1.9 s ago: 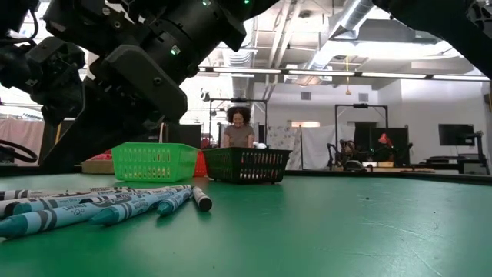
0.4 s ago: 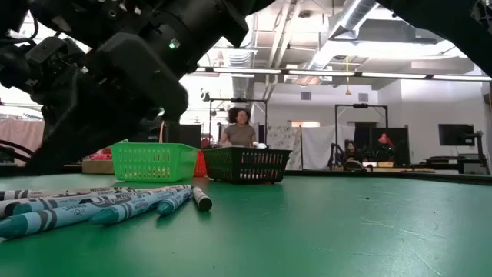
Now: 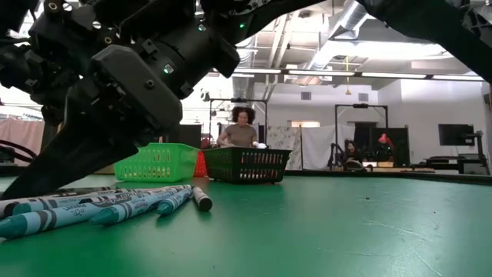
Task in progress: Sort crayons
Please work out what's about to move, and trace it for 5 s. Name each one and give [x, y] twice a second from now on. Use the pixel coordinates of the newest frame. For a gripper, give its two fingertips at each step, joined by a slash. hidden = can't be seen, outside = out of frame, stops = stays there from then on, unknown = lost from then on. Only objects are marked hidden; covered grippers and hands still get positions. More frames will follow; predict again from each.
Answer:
black crayon: [65, 193] [61, 193] [123, 81] [217, 92] [234, 114] [235, 127] [242, 124] [240, 131] [244, 147] [248, 162] hidden
robot's right gripper: [28, 191]/[32, 189] [40, 189]/[41, 189] [110, 79]/[110, 79] [221, 96]/[221, 96] [221, 119]/[222, 119] [225, 136]/[225, 136] [231, 124]/[231, 124] [227, 121]/[227, 121] [231, 150]/[231, 150] [234, 157]/[235, 157] [234, 158]/[238, 158]

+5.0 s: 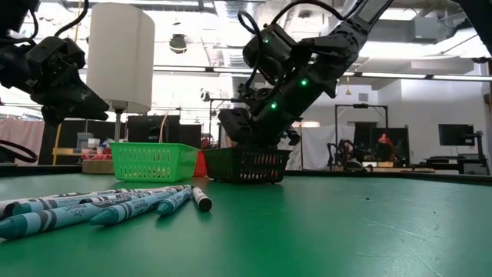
black crayon: [201, 199] [201, 199] [201, 199] [201, 199] [201, 199] [201, 199] [201, 199] [201, 200] [216, 201] [220, 201] [221, 201]
robot's right gripper: [234, 158]/[238, 158] [220, 108]/[223, 109] [208, 80]/[209, 83] [167, 89]/[168, 90] [168, 127]/[167, 125] [184, 150]/[186, 152] [194, 151]/[200, 151] [197, 178]/[206, 177] [210, 192]/[220, 191] [243, 185]/[250, 182] [207, 106]/[218, 116]

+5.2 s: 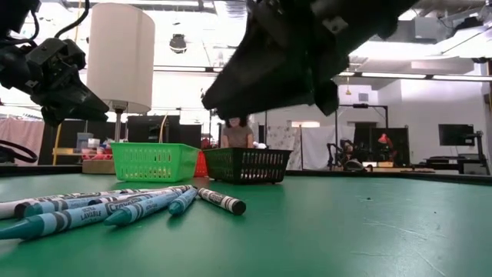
black crayon: [221, 201] [223, 201] [224, 201] [224, 201] [224, 201] [224, 201] [235, 199] [242, 199] [242, 199] [242, 156] [259, 88]
robot's left gripper: [108, 117]/[109, 110] [108, 117]/[109, 110] [117, 93]/[116, 81] [116, 41]/[108, 24] [116, 56]/[110, 38] [117, 57]/[111, 40] [116, 60]/[110, 43] [117, 71]/[113, 55] [118, 71]/[113, 55] [118, 31]/[110, 12] [110, 27]/[104, 11]
robot's right gripper: [208, 104]/[220, 115] [226, 123]/[237, 128] [210, 101]/[219, 104] [154, 40]/[162, 49] [196, 107]/[205, 110] [212, 152]/[220, 153] [206, 172]/[228, 173] [211, 211]/[233, 209] [225, 212]/[226, 211] [224, 143]/[225, 143] [235, 83]/[235, 83]

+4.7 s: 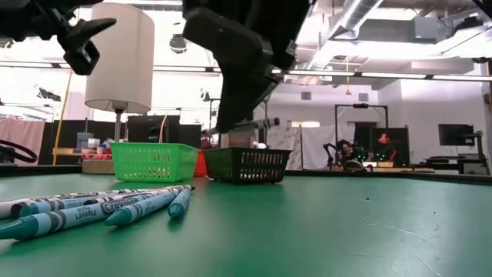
black crayon: [242, 127] [271, 62] [277, 69] [252, 111] [248, 135] [255, 142] hidden hidden hidden hidden hidden
robot's left gripper: [116, 21]/[107, 2] [108, 42]/[103, 27] [103, 32]/[95, 16] [109, 38]/[100, 25] [114, 57]/[105, 44] [114, 56]/[105, 42] [114, 56]/[105, 43] [113, 62]/[105, 49] [114, 62]/[107, 50] [115, 69]/[108, 57] [115, 71]/[108, 59]
robot's right gripper: [224, 128]/[225, 127] [256, 67]/[256, 67] [269, 62]/[269, 62] [244, 112]/[244, 112] [239, 129]/[239, 129] [246, 138]/[246, 138] [244, 140]/[248, 140] [203, 72]/[204, 76] [170, 73]/[169, 76] [180, 152]/[175, 150] [179, 159]/[165, 152]

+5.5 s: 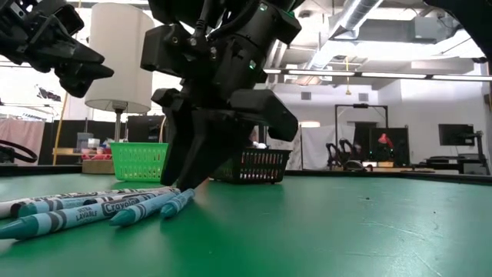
black crayon: [145, 192] [142, 191] [140, 189] [143, 187] [148, 143] [185, 128] [229, 122] [241, 139] [237, 152] hidden hidden
robot's right gripper: [180, 187]/[167, 179] [184, 187]/[178, 183] [182, 185]/[182, 185] [182, 184]/[182, 184] [182, 142]/[182, 142] [202, 126]/[202, 126] [244, 120]/[244, 120] [257, 137]/[257, 137] [250, 148]/[250, 148] [249, 149]/[249, 149] [254, 162]/[254, 162]

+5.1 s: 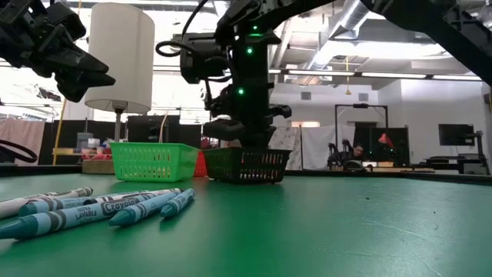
black crayon: [42, 202] [42, 202] [42, 202] [42, 202] [42, 202] [42, 202] [42, 202] [42, 202] [38, 202] [26, 205] [25, 205]
teal crayon: [177, 203] [177, 203] [177, 203] [177, 203] [177, 203] [177, 203] [177, 203] [177, 203] [179, 203] [195, 203] [227, 204]
teal crayon: [145, 209] [145, 209] [145, 209] [145, 209] [145, 209] [145, 209] [145, 209] [145, 209] [146, 209] [156, 209] [167, 209]
robot's right gripper: [256, 165]/[256, 165] [255, 167]/[259, 165] [244, 151]/[249, 148] [130, 80]/[133, 82] [51, 40]/[64, 48] [40, 29]/[55, 39] outside outside [16, 156]/[29, 163] [152, 191]/[154, 192] [143, 123]/[143, 127]

